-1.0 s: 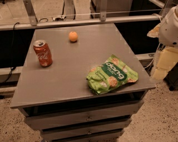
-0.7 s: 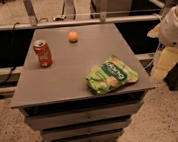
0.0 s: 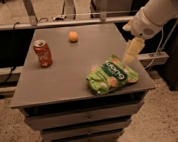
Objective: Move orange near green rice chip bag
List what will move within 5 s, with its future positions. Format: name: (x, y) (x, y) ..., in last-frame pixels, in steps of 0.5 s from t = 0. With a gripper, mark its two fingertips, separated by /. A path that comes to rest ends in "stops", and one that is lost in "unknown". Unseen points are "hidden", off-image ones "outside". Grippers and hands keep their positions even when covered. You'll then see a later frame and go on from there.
orange: (73, 37) (73, 37) (73, 37) (73, 37) (73, 37) (73, 37) (73, 37) (73, 37) (74, 37) (80, 35) (88, 37)
robot gripper: (124, 65)/(123, 28) (107, 55)/(108, 25) (92, 48)/(97, 25) (83, 44)/(92, 25) (76, 42)/(88, 26) (70, 42)/(83, 26) (66, 41)/(80, 27) (66, 40)/(77, 29) (69, 39)/(73, 33) (75, 37)/(78, 32) (83, 40)/(86, 34)

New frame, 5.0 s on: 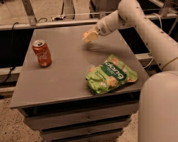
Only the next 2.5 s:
orange: (88, 37) (100, 44) (105, 48) (108, 50) (109, 51) (110, 52)
robot gripper: (83, 40)/(86, 34) (96, 48)/(98, 40) (101, 52)/(103, 44) (104, 55)/(106, 46) (106, 57)/(110, 42) (108, 60)/(113, 39)

